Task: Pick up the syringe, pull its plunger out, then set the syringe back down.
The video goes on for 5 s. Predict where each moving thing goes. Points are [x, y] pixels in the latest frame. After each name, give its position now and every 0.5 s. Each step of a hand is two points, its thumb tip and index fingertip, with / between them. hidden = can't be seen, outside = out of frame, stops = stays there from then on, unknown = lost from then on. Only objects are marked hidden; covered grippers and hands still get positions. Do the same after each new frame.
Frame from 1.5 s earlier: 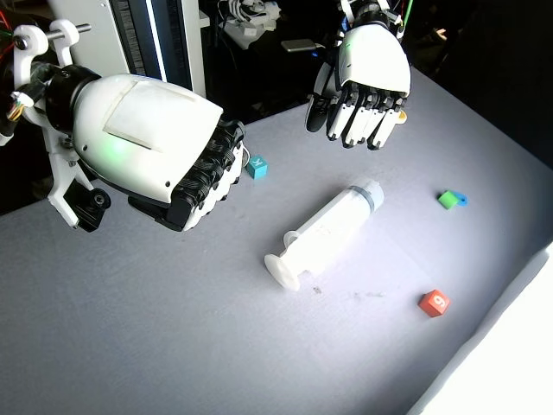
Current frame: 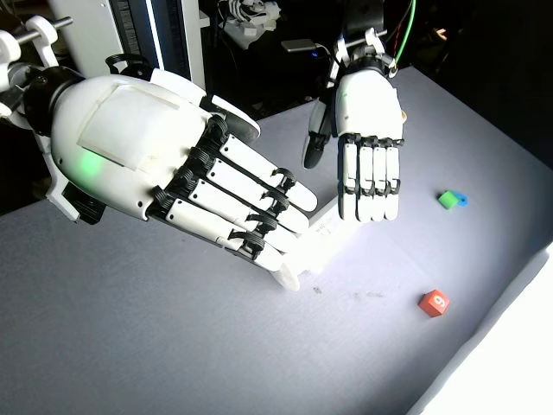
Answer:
large white plastic syringe: [327, 232] [327, 232] [327, 232] [326, 230] [317, 220] [315, 218] [328, 209] [336, 197] stops
left robot hand: [256, 135]/[313, 204] [255, 137]/[312, 203] [255, 139]/[312, 202] [257, 139]/[313, 203] [258, 143]/[313, 206] [257, 141]/[312, 205] [257, 142]/[334, 189] [269, 158]/[353, 197] [270, 174]/[342, 210] [279, 198]/[357, 242] [280, 208]/[359, 245]
right robot hand: [308, 165]/[348, 220] [308, 179]/[347, 237] [308, 194]/[346, 254] [313, 204]/[355, 259] [311, 199]/[340, 251] [305, 195]/[329, 238] [321, 179]/[347, 227] [328, 173]/[360, 219] [326, 173]/[363, 215] stops

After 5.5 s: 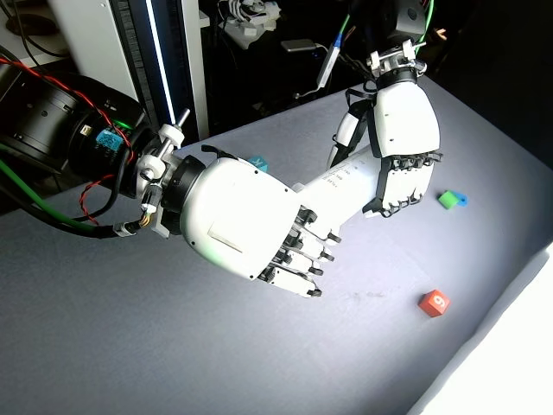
large white plastic syringe: [333, 195] [327, 193] [314, 189] [299, 192] [287, 199] [279, 205] [271, 210] [278, 215] [285, 220] [292, 226] [304, 225]
left robot hand: [278, 212]/[333, 244] [271, 208]/[315, 240] [255, 198]/[295, 237] [240, 202]/[273, 244] [219, 208]/[251, 255] [204, 214]/[236, 263] [191, 220]/[221, 271] [192, 228]/[232, 291] [193, 236]/[244, 312] [194, 245]/[255, 333] [210, 220]/[266, 340]
right robot hand: [329, 171]/[366, 214] [323, 169]/[360, 214] [313, 164]/[348, 213] [308, 162]/[343, 213] [310, 162]/[344, 213] [311, 163]/[346, 213] [313, 163]/[348, 213] [318, 166]/[354, 212] [323, 169]/[360, 212] [328, 171]/[365, 211] [334, 172]/[371, 211]

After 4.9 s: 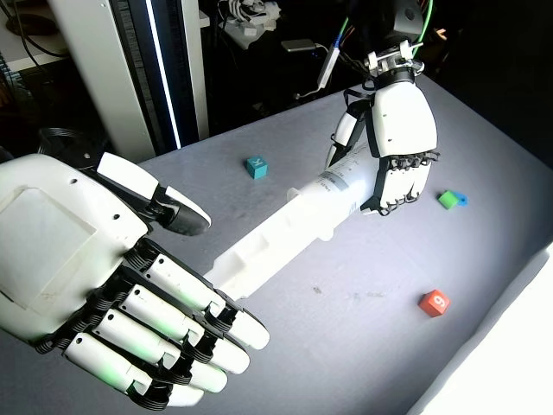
large white plastic syringe: [294, 225] [343, 225] [355, 220] [337, 213] [331, 214] [327, 216] [325, 216] [331, 228] stops
left robot hand: [207, 225]/[265, 341] [222, 202]/[270, 336] [223, 201]/[271, 333] [222, 203]/[272, 330] [221, 203]/[271, 329] [221, 206]/[271, 328] [220, 207]/[273, 324] [222, 205]/[274, 324] [223, 203]/[274, 320] [223, 198]/[277, 311] [226, 191]/[286, 292]
right robot hand: [327, 171]/[364, 212] [358, 174]/[399, 208] [365, 176]/[404, 207] [348, 177]/[383, 207] [340, 179]/[372, 208] [334, 180]/[367, 209] [332, 181]/[365, 210] [336, 185]/[378, 221] [345, 185]/[395, 224] [343, 172]/[400, 216] [344, 154]/[411, 205]

